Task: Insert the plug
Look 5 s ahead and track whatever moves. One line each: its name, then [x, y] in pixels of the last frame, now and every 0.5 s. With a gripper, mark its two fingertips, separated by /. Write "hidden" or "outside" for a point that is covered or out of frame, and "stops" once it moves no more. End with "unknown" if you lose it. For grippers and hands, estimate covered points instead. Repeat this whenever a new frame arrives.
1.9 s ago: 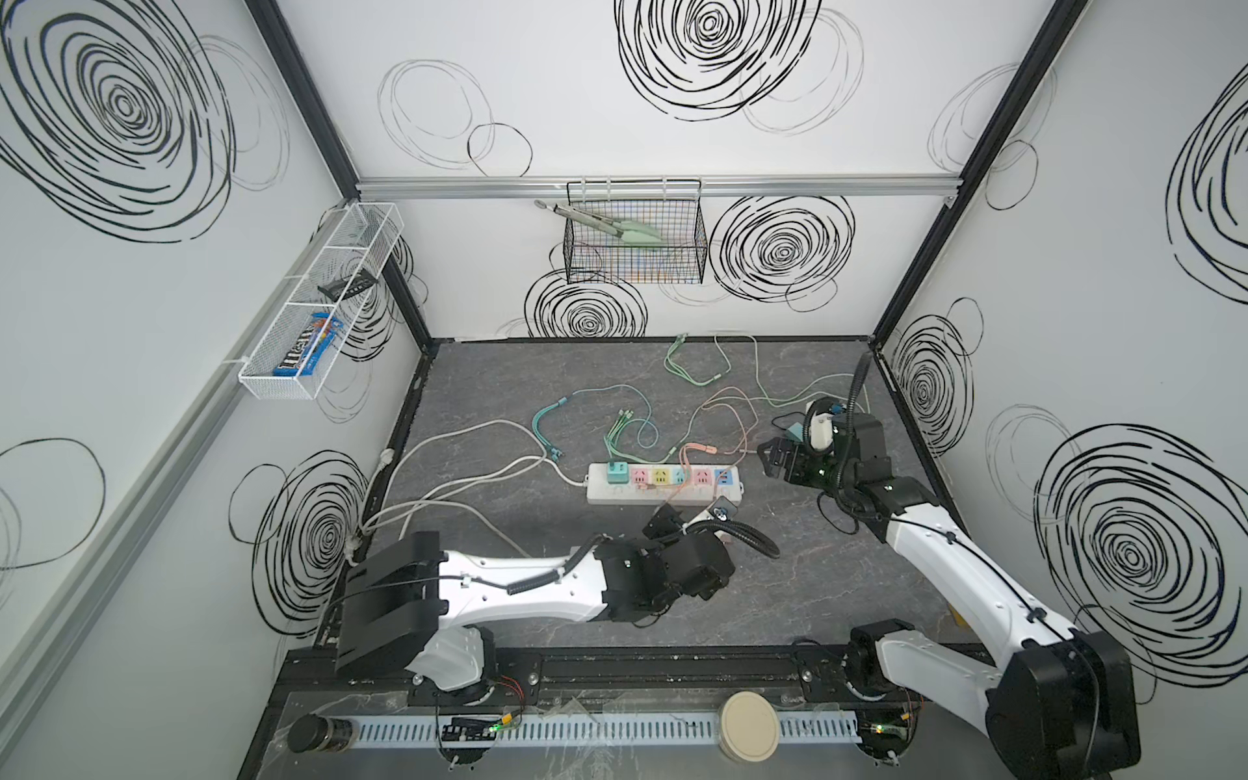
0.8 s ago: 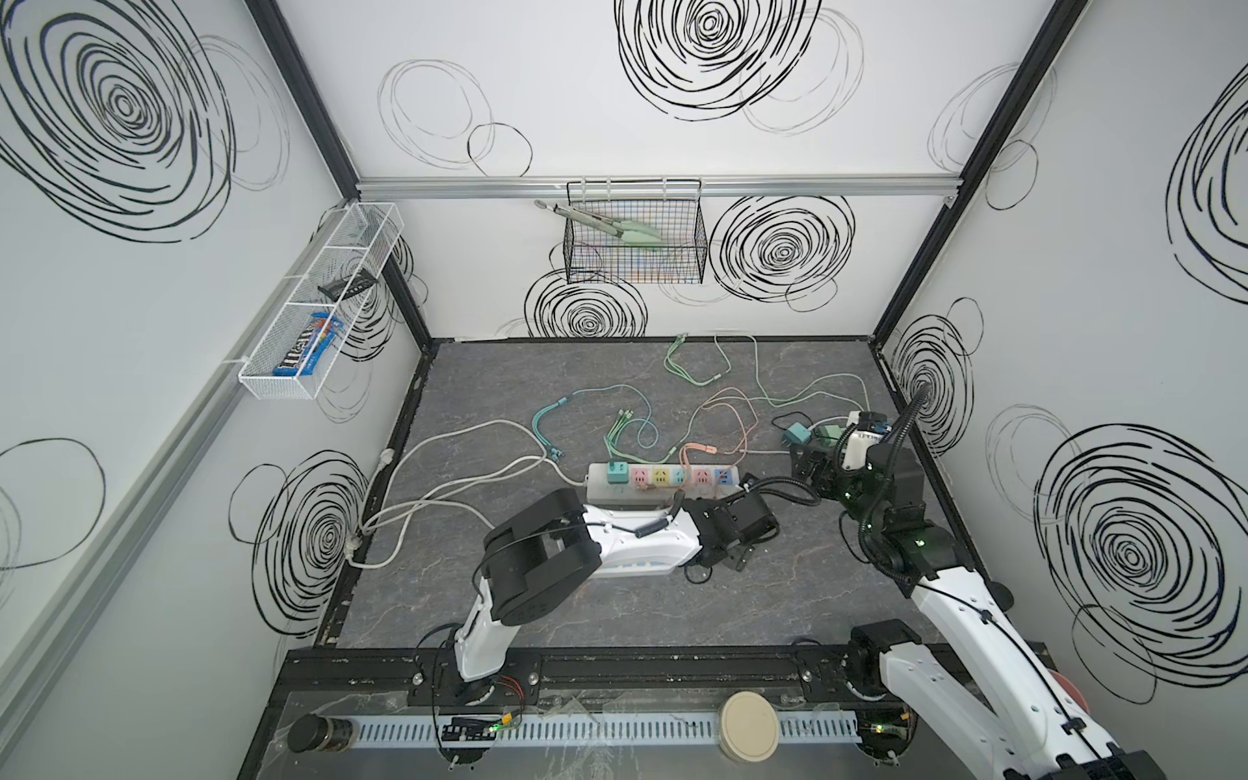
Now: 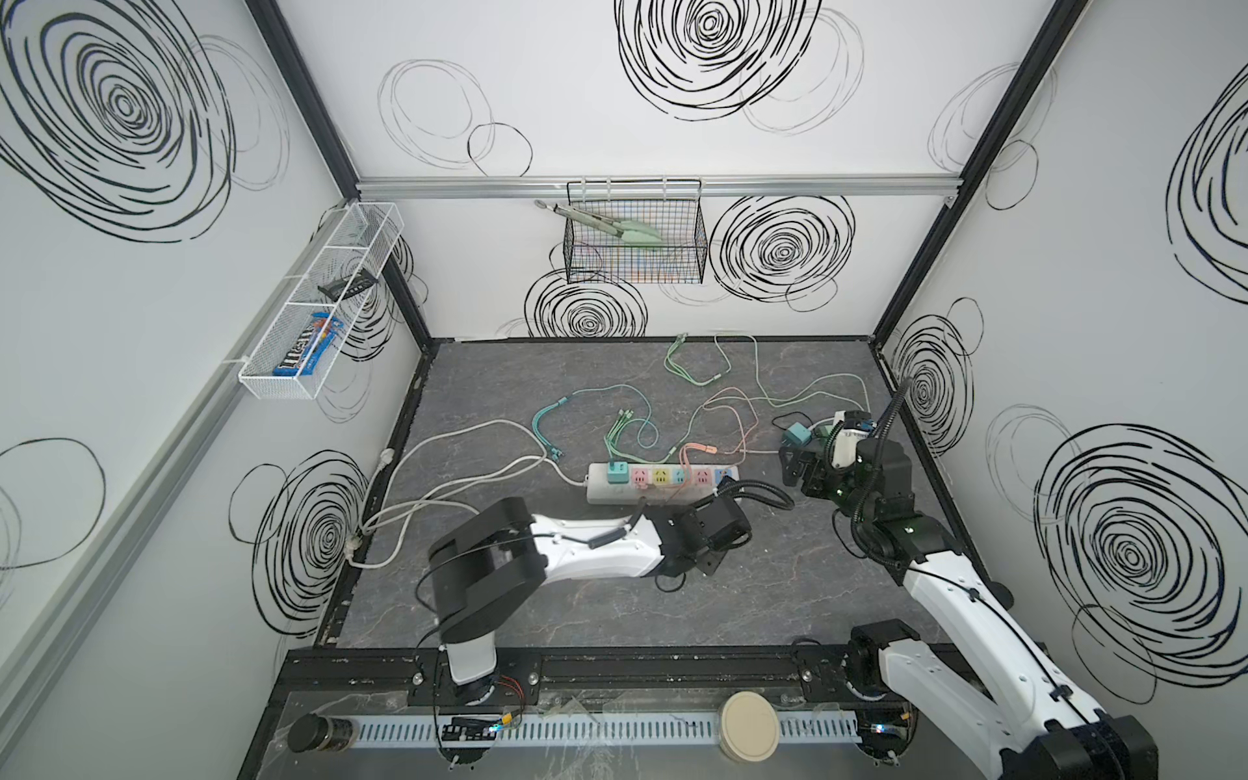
pink charger plug: hidden hidden [692, 492] [698, 488] [703, 484] [720, 458] [737, 458] [733, 462] [723, 458] [683, 455] [656, 456]
pink multi-head cable: [716, 429] [716, 429] [716, 429] [716, 429] [716, 429] [716, 429] [716, 425] [716, 425] [697, 412] [634, 359] [585, 362]
left gripper: [706, 540]/[720, 550] [691, 511]/[701, 522] [684, 494]/[691, 506] [687, 497]/[694, 509] [690, 499]/[698, 512] [688, 486]/[694, 503] [706, 472]/[712, 489] [710, 458]/[714, 472] [680, 425]/[684, 438] [597, 328]/[604, 338] [540, 310]/[546, 322]
right gripper: [782, 452]/[784, 484] [739, 469]/[755, 496] [712, 480]/[733, 503] [707, 481]/[722, 502] [703, 482]/[712, 501] [720, 454]/[725, 468] [737, 454]/[741, 470] [733, 460]/[739, 474] [723, 456]/[729, 469] [684, 453]/[690, 466] [659, 451]/[662, 464]

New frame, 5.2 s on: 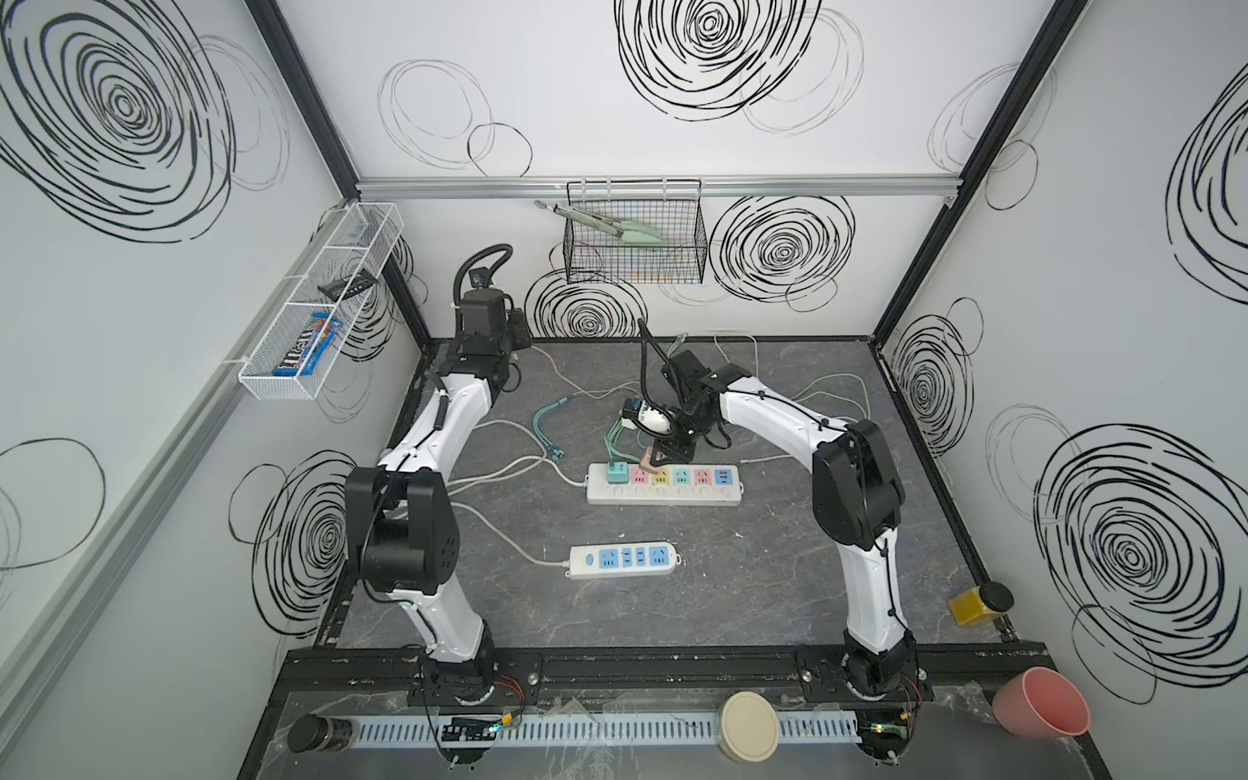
left gripper: [525, 324]/[528, 337] [491, 349]/[495, 363] [494, 350]/[498, 364] [496, 351]/[500, 365] [502, 352]/[506, 367] [510, 349]/[513, 365] [517, 339]/[519, 355] [527, 330]/[529, 352] [554, 342]/[555, 372] [585, 363]/[585, 397] [592, 397]/[592, 435]
right gripper: [653, 450]/[653, 464] [647, 456]/[647, 470] [645, 461]/[645, 475] [641, 464]/[641, 478] [639, 464]/[639, 479] [645, 463]/[654, 480] [665, 460]/[696, 482] [716, 421]/[733, 449] [749, 391]/[759, 417] [726, 404]/[742, 425] [698, 417]/[711, 434]

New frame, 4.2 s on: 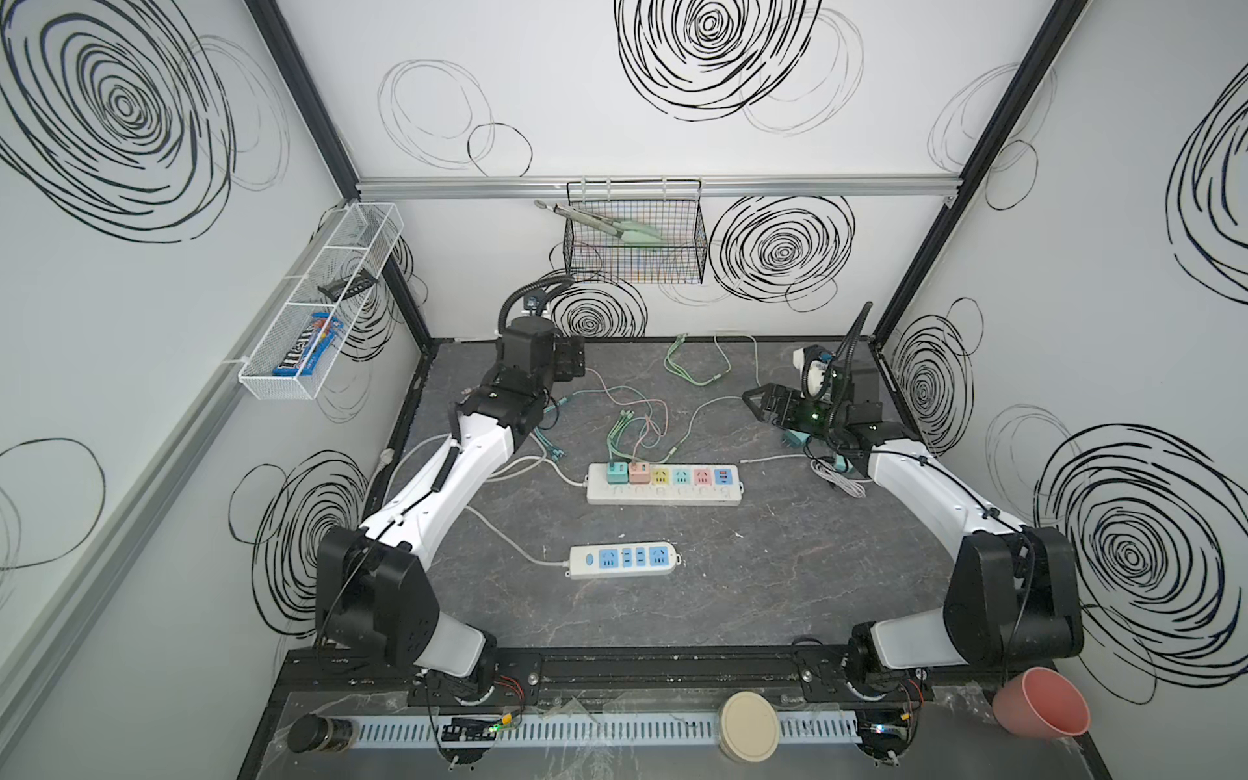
pink multi-head cable: [589, 388] [578, 389] [567, 389] [556, 390] stops
light green multi-head cable: [683, 421] [683, 421] [683, 421] [683, 421] [683, 421] [695, 424] [732, 426] [754, 438] [709, 487] [723, 503] [738, 519]
left gripper: [581, 343]/[581, 374] [588, 377]/[588, 412] [594, 411]/[594, 450] [601, 445]/[601, 487] [592, 438]/[592, 482] [594, 445]/[594, 486] [618, 454]/[614, 496] [645, 463]/[636, 506] [663, 469]/[651, 514] [683, 486]/[669, 528] [704, 502]/[687, 543]
right gripper: [743, 396]/[761, 419] [715, 409]/[729, 428] [687, 422]/[698, 437] [659, 435]/[667, 447] [661, 441]/[669, 451] [704, 438]/[711, 448] [757, 417]/[760, 437] [779, 409]/[783, 436] [710, 451]/[726, 470] [767, 433]/[779, 450] [825, 415]/[832, 431]

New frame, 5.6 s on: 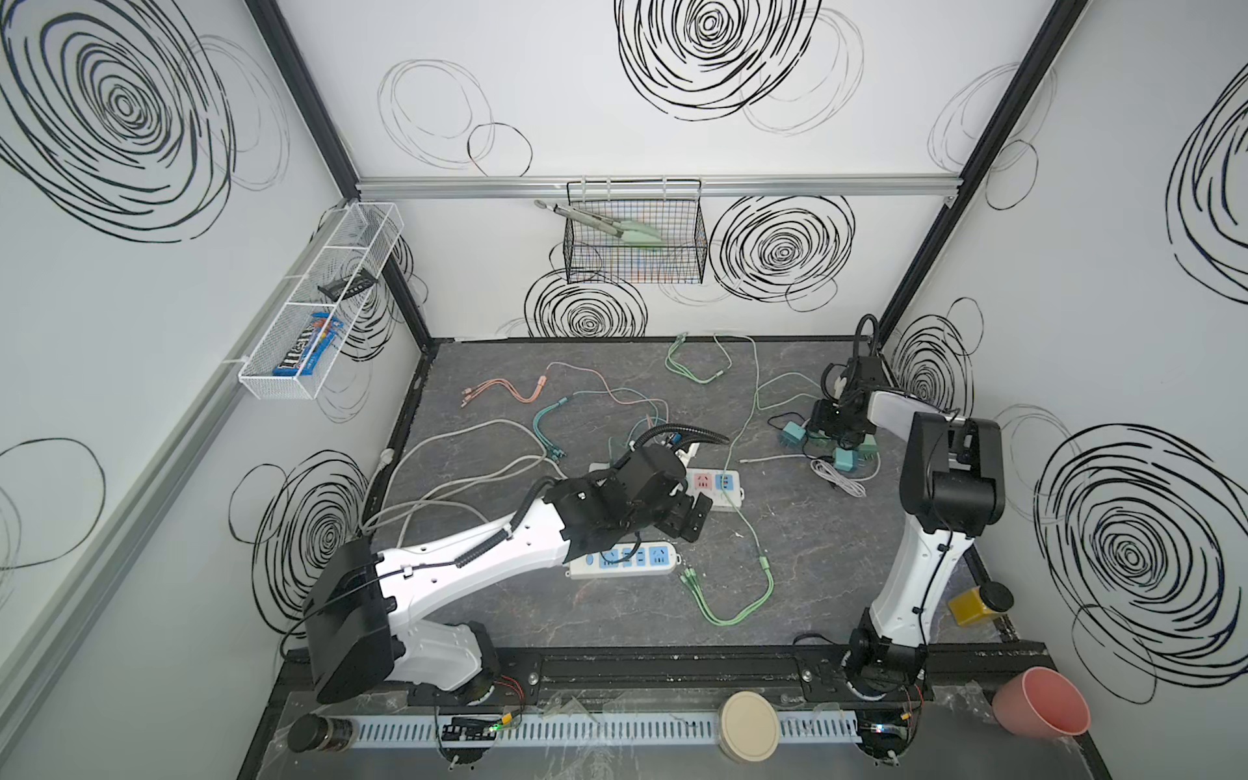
light green charger plug: hidden hidden hidden hidden hidden [780, 411] [757, 419] [741, 423] [730, 415] [716, 390] [709, 376]
left gripper: [710, 499]/[694, 540] [706, 497]/[690, 538] [699, 490]/[685, 531] [695, 486]/[681, 527] [694, 482]/[681, 523] [707, 488]/[687, 528] [740, 477]/[714, 513] [750, 447]/[728, 479] [740, 427]/[720, 444] [726, 401]/[705, 403] [718, 388]/[696, 381]
right gripper: [811, 425]/[827, 437] [815, 425]/[831, 437] [817, 412]/[831, 424] [802, 398]/[810, 416] [820, 404]/[828, 422] [787, 404]/[796, 423] [749, 407]/[759, 430] [737, 411]/[748, 434] [737, 410]/[758, 443] [732, 469]/[748, 496] [734, 521]/[745, 539]

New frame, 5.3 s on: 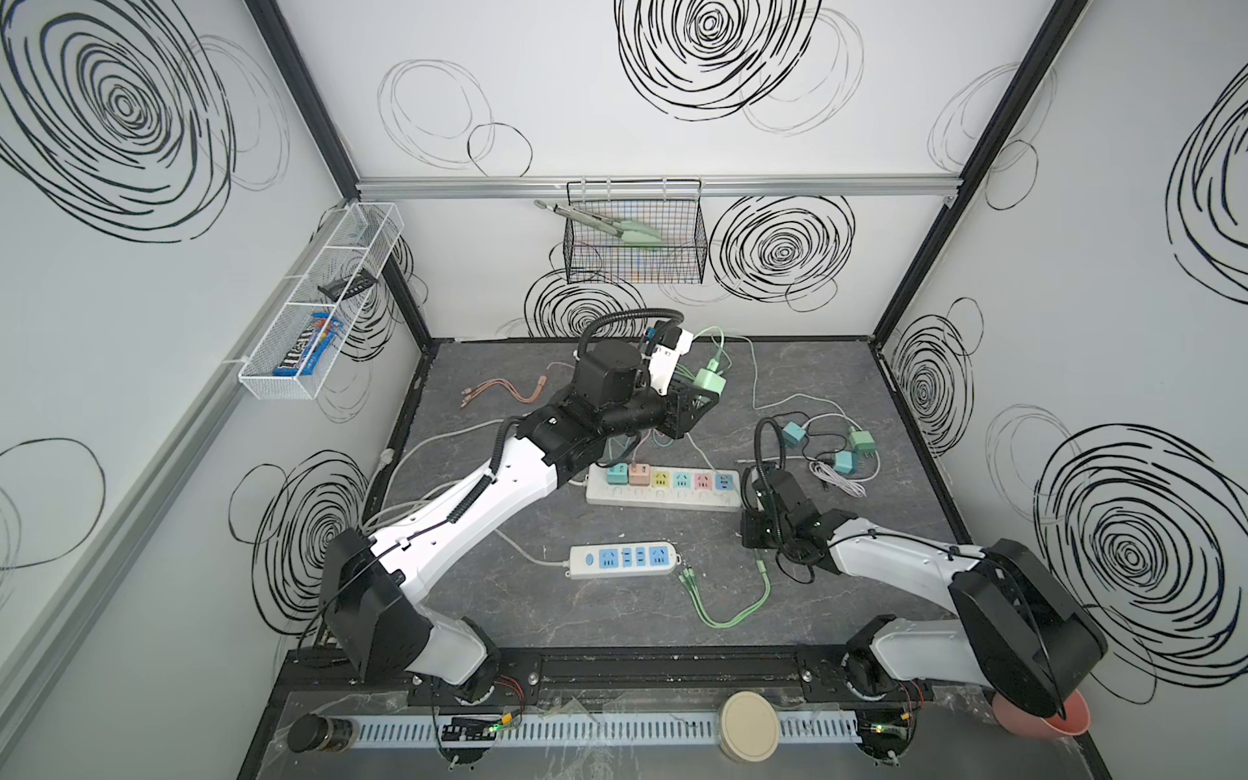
light green charger plug: [710, 380] [693, 402] [672, 417] [645, 401] [633, 395] [642, 405] [666, 418] [688, 430] [687, 443] [683, 459] [683, 460]
light green multi-head cable: [725, 511] [738, 457] [725, 396] [669, 369] [648, 386] [642, 400] stops
left gripper: [718, 394]/[696, 386] [701, 416]/[679, 408] [680, 431]/[659, 423] [656, 415]/[633, 408] [644, 409]/[621, 403] [653, 418]/[631, 411] [675, 431]/[654, 422] [696, 443]/[677, 432] [689, 457]/[675, 444] [683, 472]/[672, 457] [683, 474]/[671, 458]
right gripper: [743, 534]/[753, 546] [759, 452]/[764, 473] [753, 350]/[755, 381] [679, 316]/[686, 347] [663, 348]/[676, 373] [709, 374]/[726, 401] [739, 392]/[759, 424] [739, 422]/[766, 459] [709, 460]/[748, 491] [692, 470]/[729, 490] [684, 458]/[697, 474]

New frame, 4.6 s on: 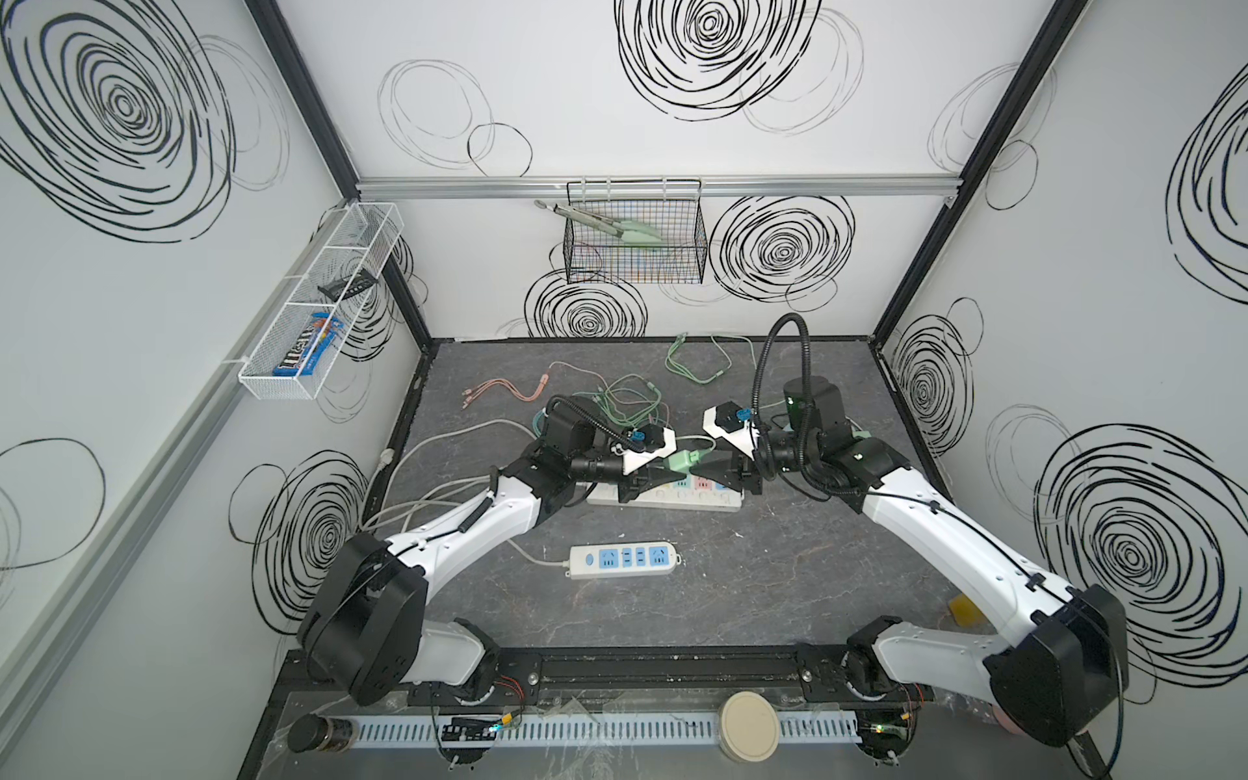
light green charger plug: [683, 460] [683, 460] [687, 443] [684, 440] [671, 455] [664, 463] [663, 467] [662, 470] [661, 474] hidden [661, 474]
left gripper: [683, 474]/[671, 458] [683, 474]/[671, 458] [670, 447]/[654, 424] [656, 432]/[638, 415] [634, 448]/[623, 441] [606, 473]/[604, 453] [584, 477]/[585, 453] [567, 474]/[564, 446] [551, 473]/[543, 443] [554, 478]/[548, 445] [585, 482]/[587, 444]
right gripper: [688, 466]/[721, 484] [683, 456]/[690, 472] [689, 437]/[693, 452] [687, 432]/[688, 448] [675, 447]/[675, 461] [668, 454]/[668, 467] [667, 457]/[667, 470] [665, 461]/[666, 475] [664, 474]/[666, 491] [679, 472]/[692, 495] [739, 418]/[759, 445]

